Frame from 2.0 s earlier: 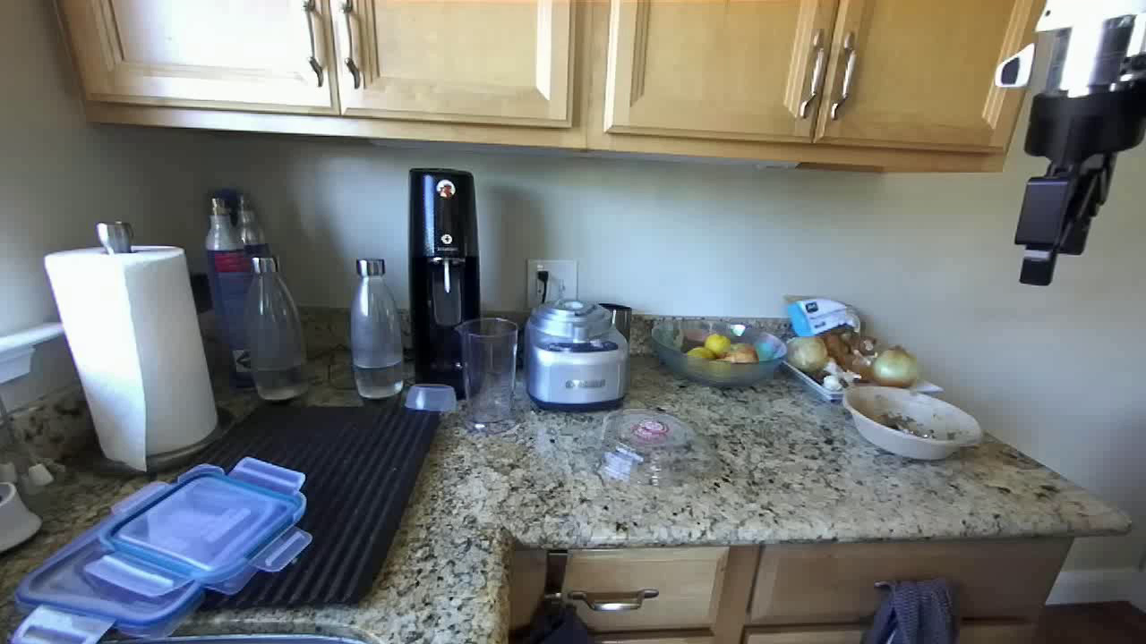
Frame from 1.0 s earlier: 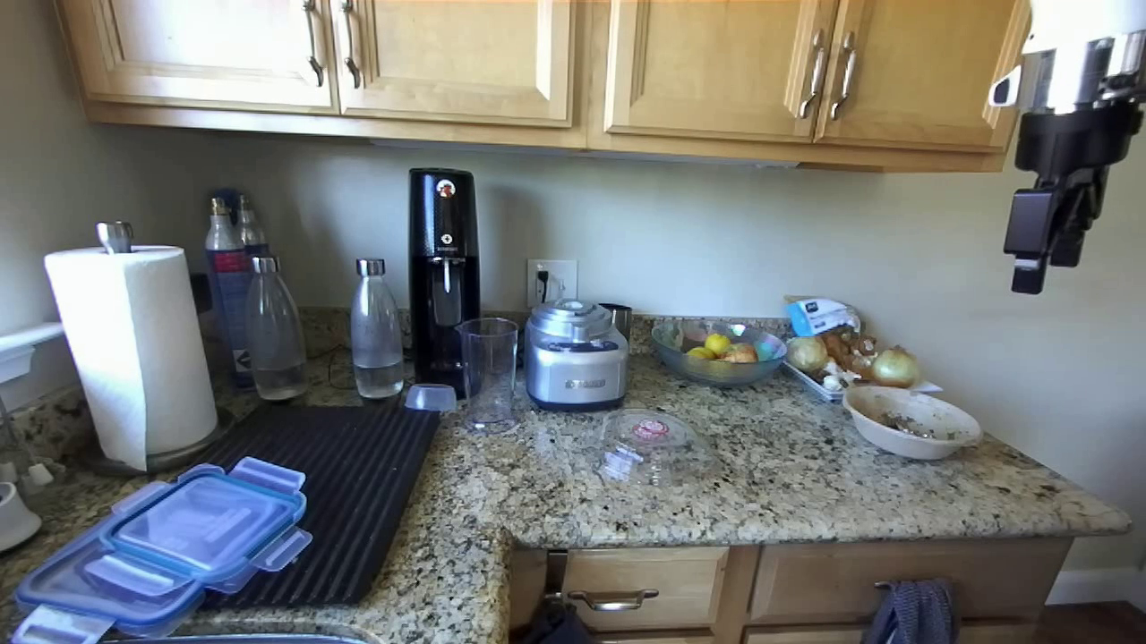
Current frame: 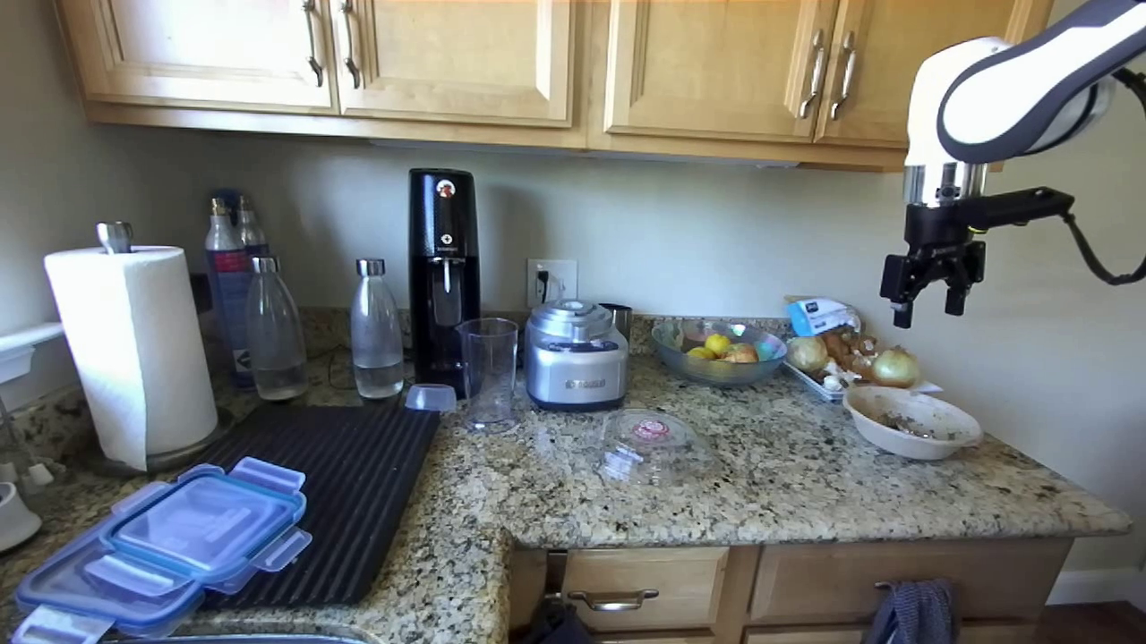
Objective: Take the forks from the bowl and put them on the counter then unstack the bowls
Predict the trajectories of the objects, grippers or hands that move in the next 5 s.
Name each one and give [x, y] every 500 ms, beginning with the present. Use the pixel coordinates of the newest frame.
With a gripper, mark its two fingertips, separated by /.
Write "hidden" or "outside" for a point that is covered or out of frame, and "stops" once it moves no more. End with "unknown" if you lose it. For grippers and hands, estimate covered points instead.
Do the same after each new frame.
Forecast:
metal fork: [897, 422] [897, 422] [897, 422] [897, 422] [897, 422] [897, 422] [897, 423] [897, 424] [894, 425] [888, 418] [877, 396]
gripper: [950, 314]/[904, 326] [952, 319]/[899, 330] [956, 365]/[894, 367] [933, 399]/[873, 389] [925, 417]/[868, 402] [924, 428]/[868, 412] [912, 435]/[877, 424] [903, 434]/[882, 427] [898, 429]/[883, 424] [893, 423]/[888, 421] [889, 404]/[884, 402]

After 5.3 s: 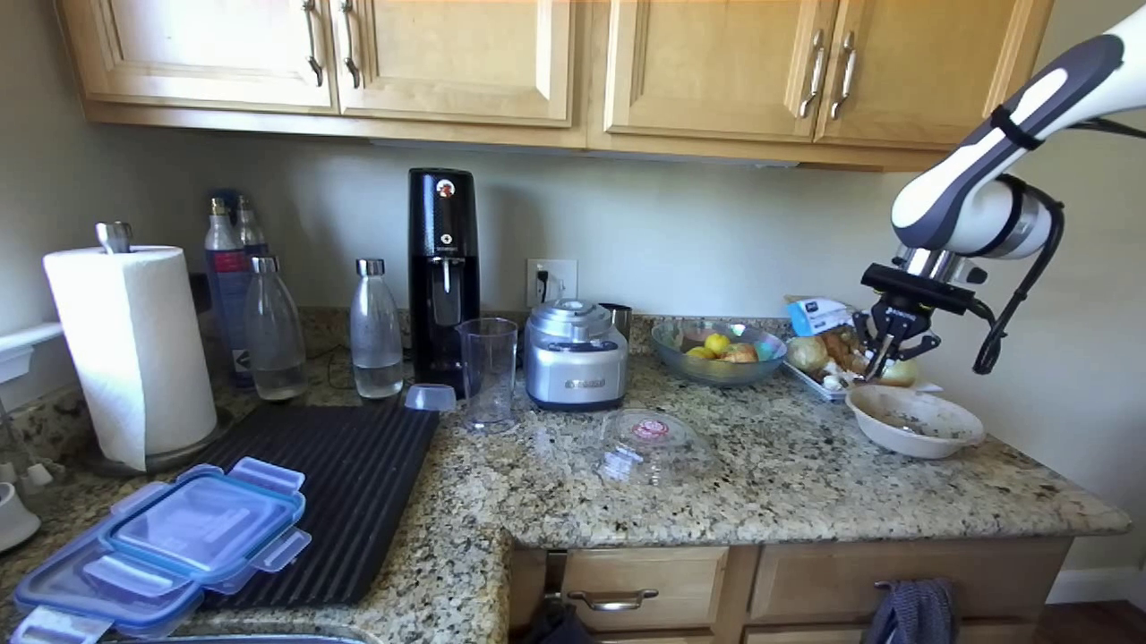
metal fork: [870, 381] [827, 395] [783, 409] [756, 429] [741, 441] stops
gripper: [877, 376]/[872, 374] [820, 367]/[815, 366] [778, 402]/[773, 402] [760, 429]/[756, 429] [743, 439]/[739, 440] [746, 428]/[725, 431] [795, 368]/[750, 370] [860, 341]/[807, 339] [906, 369]/[850, 363] [927, 400]/[868, 390] [948, 431]/[887, 417]

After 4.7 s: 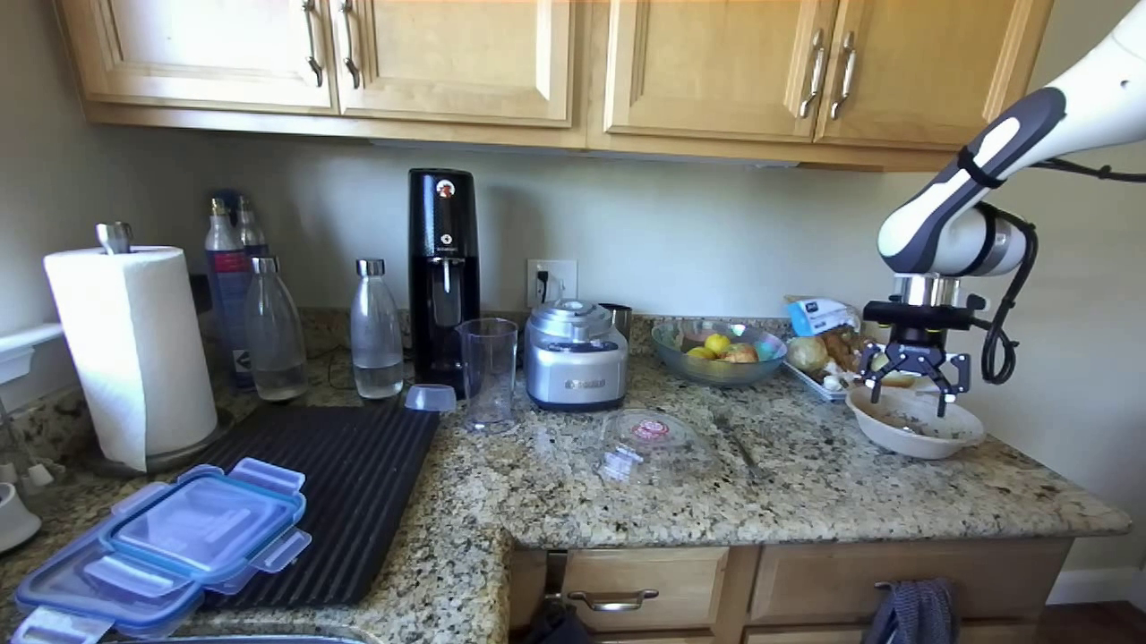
metal fork: [908, 428] [908, 428] [908, 428] [907, 428] [906, 428] [898, 418] [883, 376] [831, 369] [796, 399] [776, 429] [758, 439]
gripper: [939, 416]/[879, 404] [947, 437]/[887, 422] [940, 441]/[884, 424] [925, 444]/[893, 434] [910, 440]/[905, 438] [903, 421]/[899, 419] [885, 374]/[880, 373] [826, 360]/[822, 359] [800, 401]/[796, 401] [780, 430]/[776, 430] [761, 443]/[757, 444]

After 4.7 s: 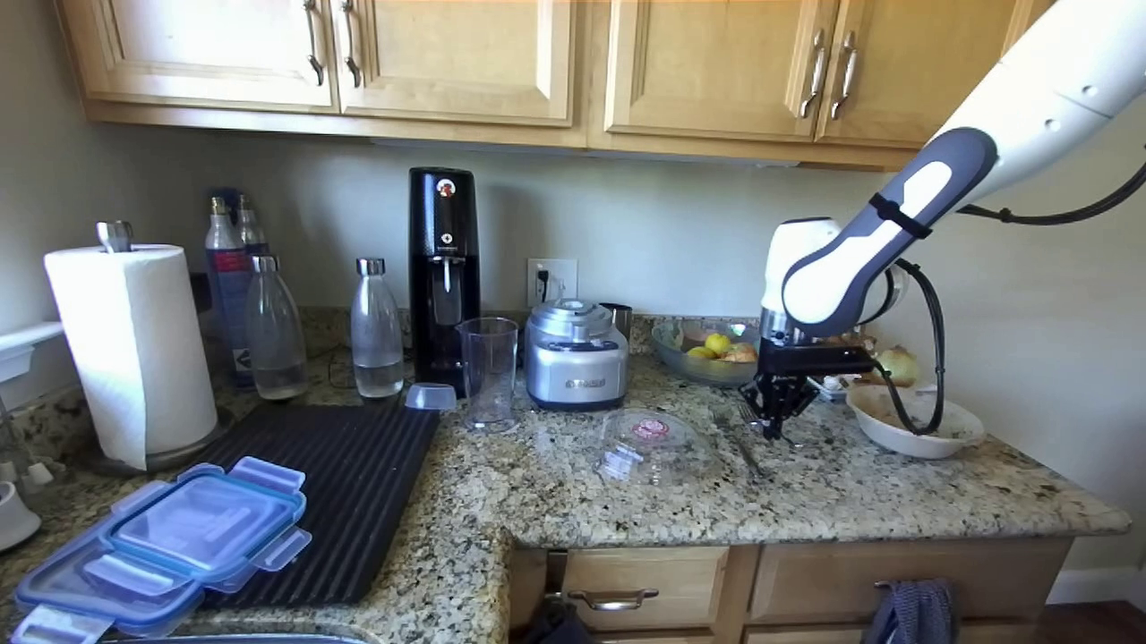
white bowl with food residue: [915, 419] [915, 419] [915, 419] [915, 419] [915, 419] [915, 419] [918, 419] [928, 421] [938, 424] [933, 423] [927, 419]
white bowl: [915, 424] [915, 424] [915, 424] [915, 424] [915, 424] [915, 424] [918, 424] [928, 426] [938, 429] [933, 428] [925, 424]
gripper: [773, 437]/[769, 438] [756, 440]/[752, 440] [763, 423]/[738, 425] [808, 385]/[760, 389] [860, 374]/[810, 383] [887, 395]/[836, 408] [892, 406]/[855, 416] [883, 414]/[872, 417] [880, 416]/[876, 417] [875, 411]/[871, 412] [878, 397]/[875, 398]

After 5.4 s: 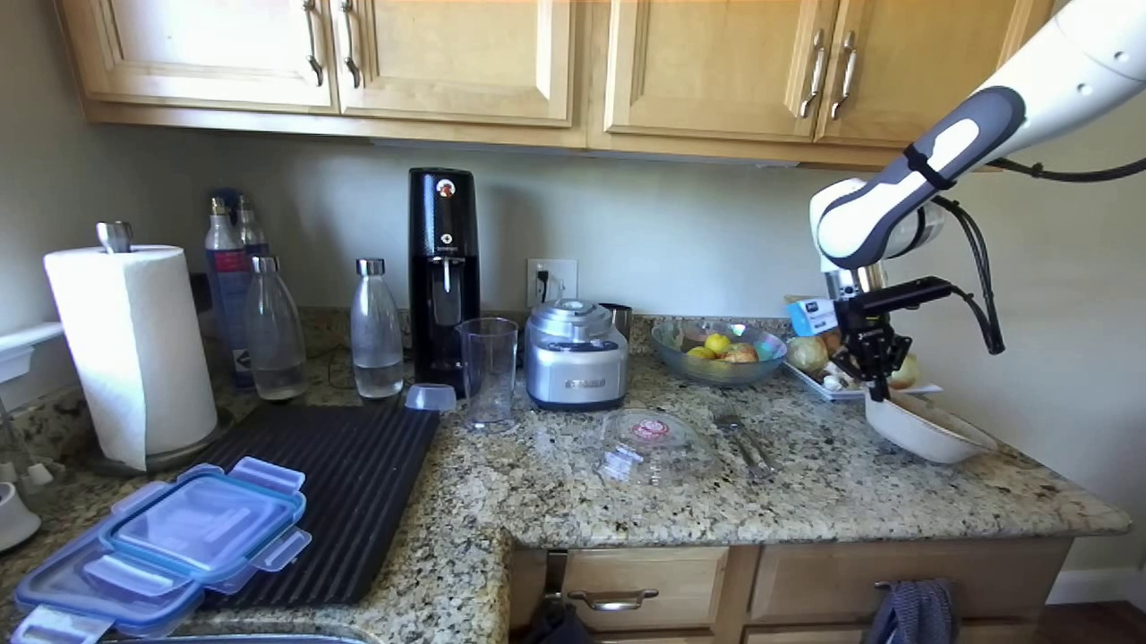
white bowl with food residue: [931, 422] [918, 414] [904, 408] [914, 416] [908, 420] stops
white bowl: [929, 428] [916, 419] [902, 413] [913, 422] stops
gripper: [883, 400]/[880, 401] [883, 389]/[879, 390] [873, 381]/[870, 384] [876, 401]/[874, 403] [877, 400]/[854, 413] [916, 368]/[861, 380] [949, 376]/[889, 377] [948, 377]/[888, 378] [983, 378]/[922, 378] [985, 391]/[931, 389] [968, 402]/[939, 399]

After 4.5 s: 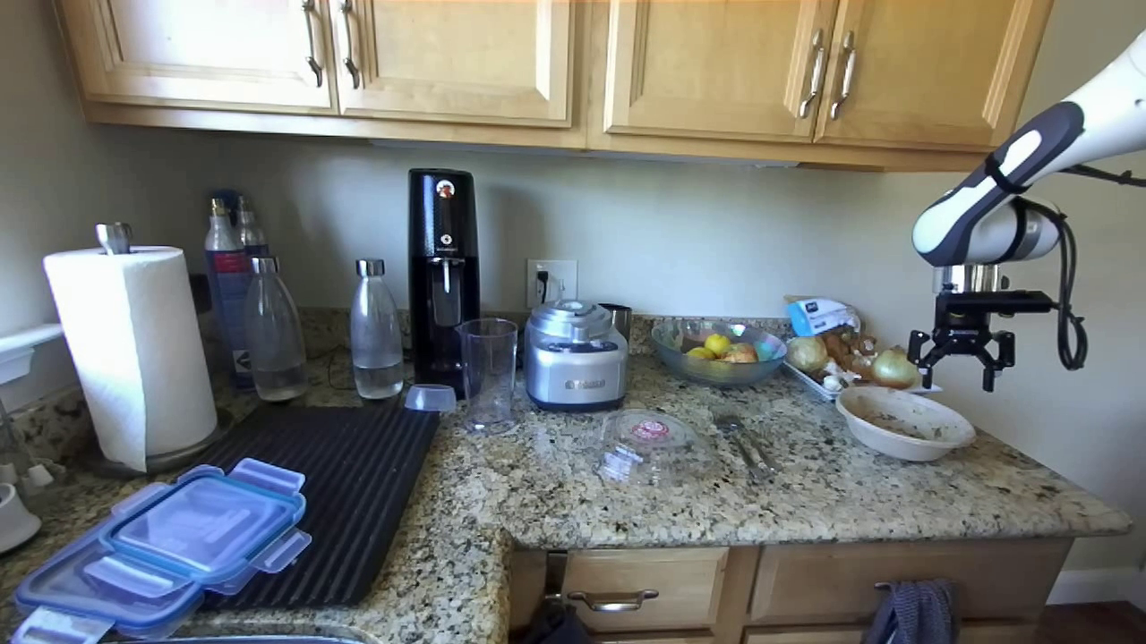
gripper: [986, 390]/[931, 389] [970, 401]/[938, 399] [967, 417]/[945, 414] [972, 420]/[940, 417] [958, 419]/[950, 418] [953, 414]/[948, 413] [948, 399]/[943, 399] [949, 393]/[944, 394] [965, 403]/[960, 405] [975, 403]/[958, 408] [983, 405]/[962, 412]

